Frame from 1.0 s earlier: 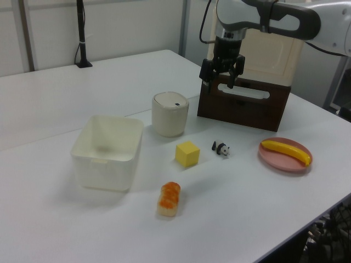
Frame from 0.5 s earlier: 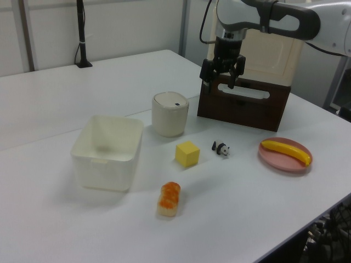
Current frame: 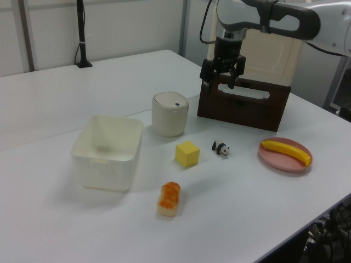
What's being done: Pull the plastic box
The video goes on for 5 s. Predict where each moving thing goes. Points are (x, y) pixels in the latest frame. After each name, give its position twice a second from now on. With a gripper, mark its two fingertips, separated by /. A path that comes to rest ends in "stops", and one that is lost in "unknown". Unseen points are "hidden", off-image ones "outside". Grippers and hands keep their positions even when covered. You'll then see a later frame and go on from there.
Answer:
white plastic box: (108, 152) (108, 152) (108, 152) (108, 152) (108, 152) (108, 152) (108, 152) (108, 152) (108, 152) (111, 153) (115, 154)
gripper: (230, 88)/(208, 92) (230, 88)/(208, 92) (230, 88)/(208, 92) (230, 88)/(208, 92) (230, 88)/(208, 92) (226, 92)/(205, 96) (189, 101)/(170, 107) (141, 114)/(128, 127) (128, 133)/(118, 149) (138, 139)/(132, 156) (149, 133)/(145, 150)

